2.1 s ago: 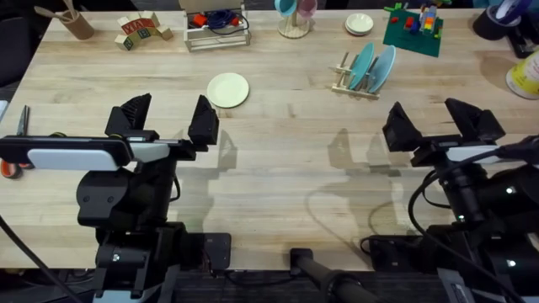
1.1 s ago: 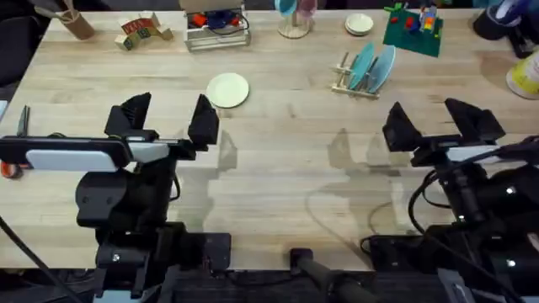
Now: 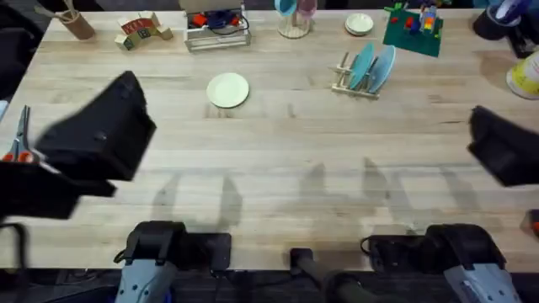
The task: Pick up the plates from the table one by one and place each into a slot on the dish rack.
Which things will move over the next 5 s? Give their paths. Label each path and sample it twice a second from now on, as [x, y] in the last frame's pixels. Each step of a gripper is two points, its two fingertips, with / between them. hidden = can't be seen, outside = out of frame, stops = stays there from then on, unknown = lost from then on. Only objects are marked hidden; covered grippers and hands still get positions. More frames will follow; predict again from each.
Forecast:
robot's left gripper: [18, 63]/[121, 69] [41, 26]/[134, 29] [93, 28]/[167, 25] [102, 26]/[168, 23] [140, 31]/[140, 31] [174, 23]/[174, 22] [172, 1]/[172, 1] [203, 46]/[203, 46] [206, 68]/[206, 68] [211, 81]/[211, 81] [216, 89]/[216, 89]
robot's right gripper: [484, 108]/outside [502, 98]/outside [477, 84]/outside stops

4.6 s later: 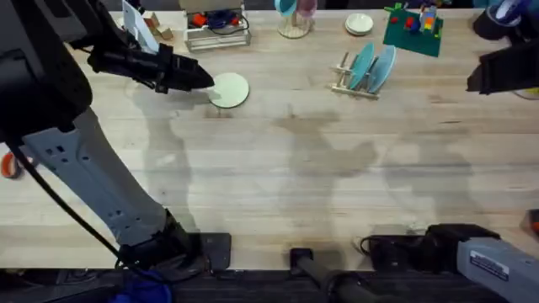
robot's left gripper: [211, 80]/[211, 80] [216, 89]/[216, 89] [216, 88]/[216, 88] [216, 88]/[216, 88] [216, 88]/[216, 88] [216, 88]/[216, 88] [214, 91]/[214, 91] [205, 79]/[205, 79] [202, 80]/[202, 80] [209, 90]/[209, 90] [210, 90]/[210, 90]
robot's right gripper: [477, 84]/outside [477, 84]/outside [477, 84]/outside [477, 84]/outside [473, 82]/outside [434, 66]/[487, 69] [431, 66]/[483, 70] stops

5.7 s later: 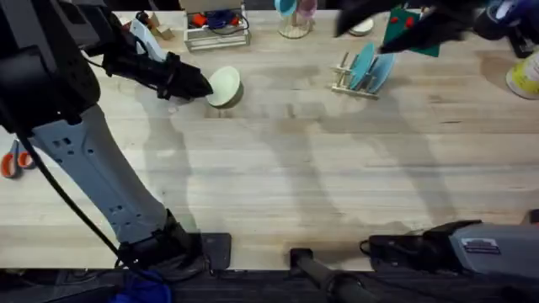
cream plate: [222, 86] [222, 86] [222, 86] [222, 86] [222, 86] [222, 86] [221, 85] [234, 88] [250, 92] [280, 86] [330, 64]
robot's left gripper: [210, 90]/[210, 90] [210, 89]/[210, 89] [210, 89]/[210, 89] [210, 89]/[210, 89] [210, 89]/[210, 89] [210, 89]/[210, 89] [209, 89]/[209, 89] [209, 90]/[209, 90] [181, 88]/[181, 88] [158, 79]/[158, 79] [151, 71]/[153, 70]
robot's right gripper: [341, 31]/[381, 48] [263, 53]/[300, 67] [234, 64]/[267, 77] [211, 80]/[243, 90] [210, 78]/[242, 88] [209, 73]/[240, 82] [230, 77]/[232, 77] [231, 81]/[231, 81] [247, 84]/[247, 84] [279, 78]/[279, 78] [322, 54]/[323, 54]

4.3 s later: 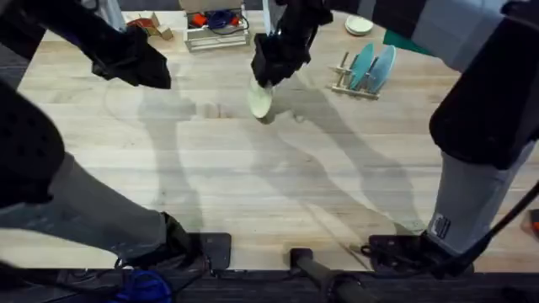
cream plate: [260, 95] [310, 73] [360, 50] [398, 35] [417, 30] [437, 29] [433, 36] [428, 39] [433, 39] [437, 38] [431, 38]
robot's left gripper: [166, 83]/[166, 83] [154, 67]/[154, 67] [125, 77]/[161, 75] [108, 77]/[167, 74] stops
robot's right gripper: [266, 83]/[266, 83] [302, 67]/[302, 67] [371, 33]/[372, 33] [419, 15]/[419, 15] [448, 5]/[448, 5] [465, 11]/[465, 11] [459, 17]/[459, 17] [451, 21]/[451, 21] [449, 22]/[449, 22] [471, 18]/[471, 18] [439, 20]/[439, 20]

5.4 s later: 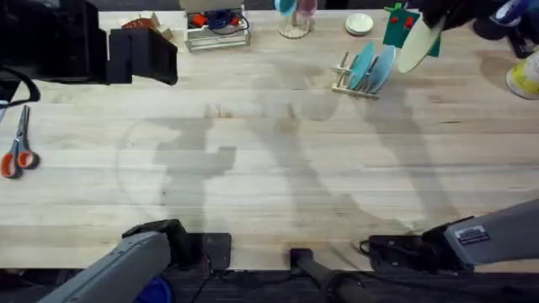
cream plate: [422, 40] [410, 42] [399, 48] [390, 56] [382, 65] [375, 68] stops
robot's right gripper: [440, 22]/[440, 22] [429, 22]/[430, 22] [411, 31]/[411, 31] [403, 35]/[403, 35] [393, 41]/[393, 41] [383, 52]/[383, 52] [381, 52]/[386, 52] [381, 52]/[386, 53] [387, 42]/[409, 42] outside outside

